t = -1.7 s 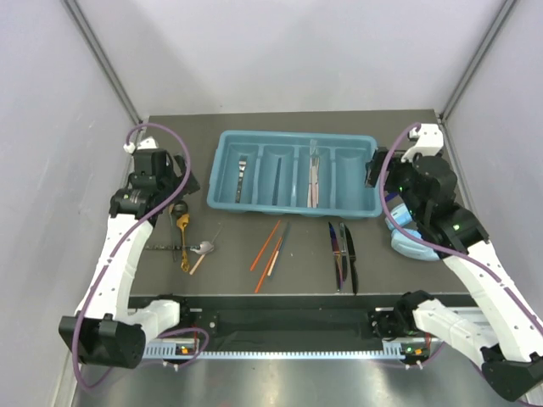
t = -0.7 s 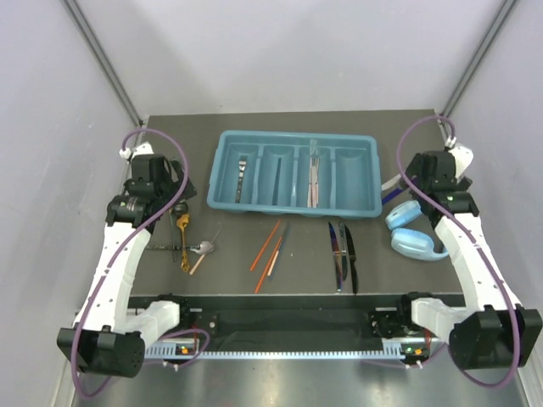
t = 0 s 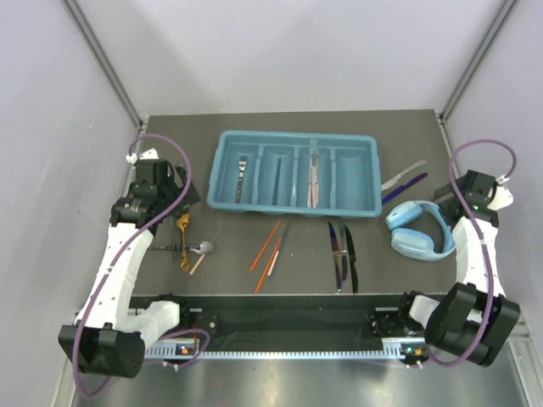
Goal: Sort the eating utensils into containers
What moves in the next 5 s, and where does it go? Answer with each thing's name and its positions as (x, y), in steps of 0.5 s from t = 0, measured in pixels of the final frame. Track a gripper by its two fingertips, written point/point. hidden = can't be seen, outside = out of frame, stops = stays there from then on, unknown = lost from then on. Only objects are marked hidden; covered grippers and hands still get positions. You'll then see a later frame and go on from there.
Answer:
light blue headphones: (419, 231) (419, 231) (419, 231) (421, 220) (423, 205) (419, 184) (379, 143) (320, 106) (294, 96) (286, 100) (292, 103)
robot's left gripper: (167, 209)/(195, 195) (175, 209)/(202, 195) (176, 206)/(202, 192) (177, 206)/(204, 192) (178, 205)/(204, 191) (176, 203)/(202, 189) (173, 203)/(199, 188) (154, 196)/(181, 178) (150, 184)/(177, 165) (169, 200)/(195, 186) (199, 192)/(224, 182)
robot's right gripper: (438, 200)/(454, 227) (448, 203)/(468, 229) (441, 219)/(461, 243) (443, 229)/(456, 244) (458, 226)/(458, 227) (455, 208)/(456, 208) (416, 170)/(416, 170) (351, 111)/(352, 111) (329, 91)/(330, 91) (314, 100)/(315, 101) (320, 92)/(320, 92)

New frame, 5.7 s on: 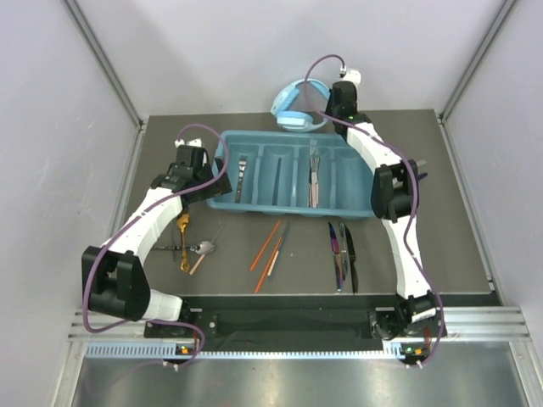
light blue headphones: (300, 106) (299, 110) (299, 117) stops
robot's left gripper: (203, 196)/(230, 188) (200, 197)/(227, 189) (199, 198)/(226, 190) (199, 198)/(226, 190) (201, 197)/(227, 189) (221, 202)/(226, 200) (218, 205)/(224, 203) (212, 204)/(218, 203) (211, 204)/(217, 203) (205, 212)/(212, 211) (207, 212)/(214, 211)
robot's right gripper: (330, 107)/(331, 107) (328, 112)/(330, 113) (317, 115)/(330, 116) (317, 120)/(334, 121) (334, 90)/(355, 91) (353, 172)/(375, 175) (369, 160)/(392, 164) (358, 165)/(376, 166) (364, 189)/(380, 189) (368, 200)/(375, 201) (371, 210)/(379, 211)

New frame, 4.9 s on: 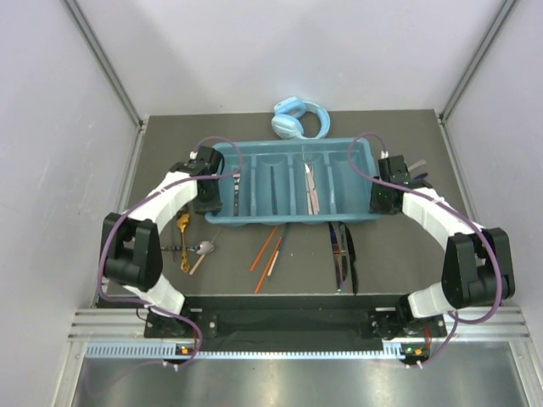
silver spoon with patterned handle: (180, 248) (180, 248) (180, 248) (180, 248) (180, 248) (180, 248) (180, 248) (178, 248) (174, 243) (174, 233) (178, 226)
gold spoon: (184, 242) (184, 242) (184, 242) (184, 242) (184, 242) (184, 242) (184, 242) (183, 242) (179, 242) (180, 235) (182, 232)
robot's left gripper: (207, 214)/(214, 213) (201, 212)/(215, 210) (184, 189)/(211, 181) (181, 199)/(208, 191) (165, 221)/(190, 209) (164, 248)/(183, 231) (167, 256)/(187, 241) (170, 254)/(183, 243) (177, 250)/(179, 248) (180, 247)/(180, 247) (185, 229)/(185, 229)
robot's right gripper: (372, 210)/(379, 211) (365, 210)/(383, 212) (394, 189)/(415, 197) (400, 183)/(418, 193) (383, 174)/(403, 180) (370, 192)/(389, 197) (366, 197)/(384, 200) (365, 197)/(383, 201) (365, 197)/(383, 201) (364, 198)/(382, 202) (363, 202)/(381, 206)

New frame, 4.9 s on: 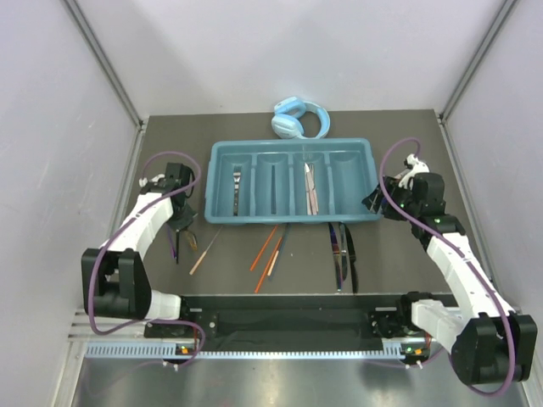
silver spoon with patterned handle: (176, 225) (181, 228) (180, 218) (191, 195) (241, 197) (290, 199) (316, 201) (311, 209) (312, 209) (313, 209) (312, 185)
gold spoon: (182, 226) (180, 245) stops
grey chopstick with cream handle: (205, 251) (222, 262) (232, 256) stops
robot's left gripper: (184, 228)/(184, 228) (189, 231)/(189, 231) (190, 230)/(190, 230) (194, 185)/(194, 185) (245, 164)/(245, 164) (310, 186)/(310, 186) (318, 204)/(318, 204) (314, 212)/(314, 212) (313, 214)/(313, 214) (312, 216)/(312, 216) (293, 202)/(298, 198)
robot's right gripper: (364, 201)/(381, 205) (363, 202)/(381, 206) (363, 202)/(381, 206) (363, 202)/(380, 207) (360, 198)/(377, 201) (350, 184)/(367, 185) (341, 166)/(356, 167) (324, 173)/(336, 172) (312, 184)/(323, 184) (311, 181)/(312, 181) (310, 162)/(311, 161)

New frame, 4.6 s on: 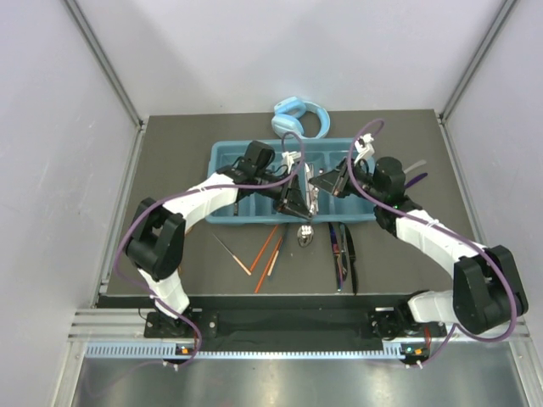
silver spoon with patterned handle: (312, 209) (312, 179) (309, 175) (311, 177) (312, 174) hidden hidden hidden hidden (344, 187) (343, 188)
robot's left gripper: (312, 216)/(312, 216) (291, 202)/(296, 197) (277, 196)/(283, 191) (260, 199)/(266, 194) (243, 201)/(250, 198) (242, 207)/(248, 203) stops
robot's right gripper: (311, 180)/(312, 180) (310, 158)/(311, 157) (299, 151)/(300, 150) (294, 155)/(295, 153) (284, 160)/(285, 158) (296, 154)/(296, 152) (327, 147)/(328, 145) (318, 151)/(319, 150) (327, 162)/(328, 160) (330, 168)/(331, 167) (326, 171)/(328, 169)

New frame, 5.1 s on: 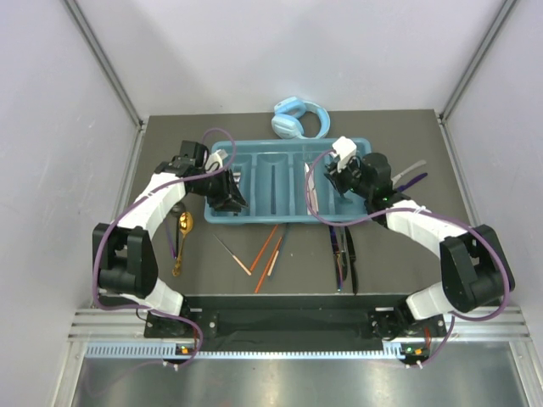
silver spoon with patterned handle: (343, 189) (342, 189) (342, 176) (343, 162) (341, 139) (343, 160) (345, 177) (347, 182) stops
robot's right gripper: (325, 173)/(328, 170) (325, 175)/(328, 173) (323, 161)/(324, 159) (326, 138)/(327, 136) (330, 120)/(332, 119) (328, 155)/(330, 155) (338, 147)/(340, 146) (341, 162)/(342, 162) (340, 175)/(341, 175) (339, 174)/(346, 174) (343, 164)/(350, 163)

